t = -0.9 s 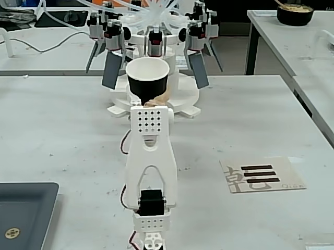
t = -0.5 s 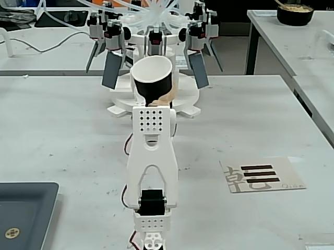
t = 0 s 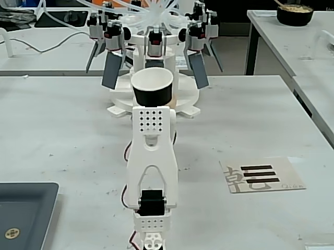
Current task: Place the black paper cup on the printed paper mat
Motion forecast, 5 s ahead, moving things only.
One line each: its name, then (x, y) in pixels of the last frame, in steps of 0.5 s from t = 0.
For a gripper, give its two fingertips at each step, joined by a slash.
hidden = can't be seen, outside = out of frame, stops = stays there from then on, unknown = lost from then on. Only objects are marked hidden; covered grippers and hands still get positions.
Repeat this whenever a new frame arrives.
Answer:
black paper cup: (153, 95) (154, 96) (154, 102) (154, 109) (164, 112) (197, 116) (225, 119) (250, 122) (258, 129) (263, 138) (265, 144)
gripper: (155, 97)/(155, 97) (155, 96)/(155, 96) (155, 103)/(155, 104) (155, 111)/(154, 112) (165, 113)/(165, 114) (198, 117)/(198, 118) (225, 121)/(225, 122) (250, 122)/(250, 123) (257, 129)/(257, 130) (261, 136)/(261, 137) (262, 145)/(262, 146)

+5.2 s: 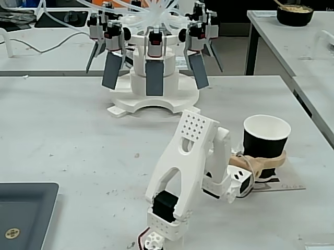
gripper: (263, 144)/(262, 145) (266, 145)/(260, 161) (274, 155)/(260, 190) (276, 159)/(261, 198) (270, 144)/(260, 178) (240, 114)/(239, 135) (195, 96)/(196, 109) (168, 99)/(167, 108) (162, 91)/(162, 102) (162, 86)/(161, 96) (160, 85)/(160, 88)

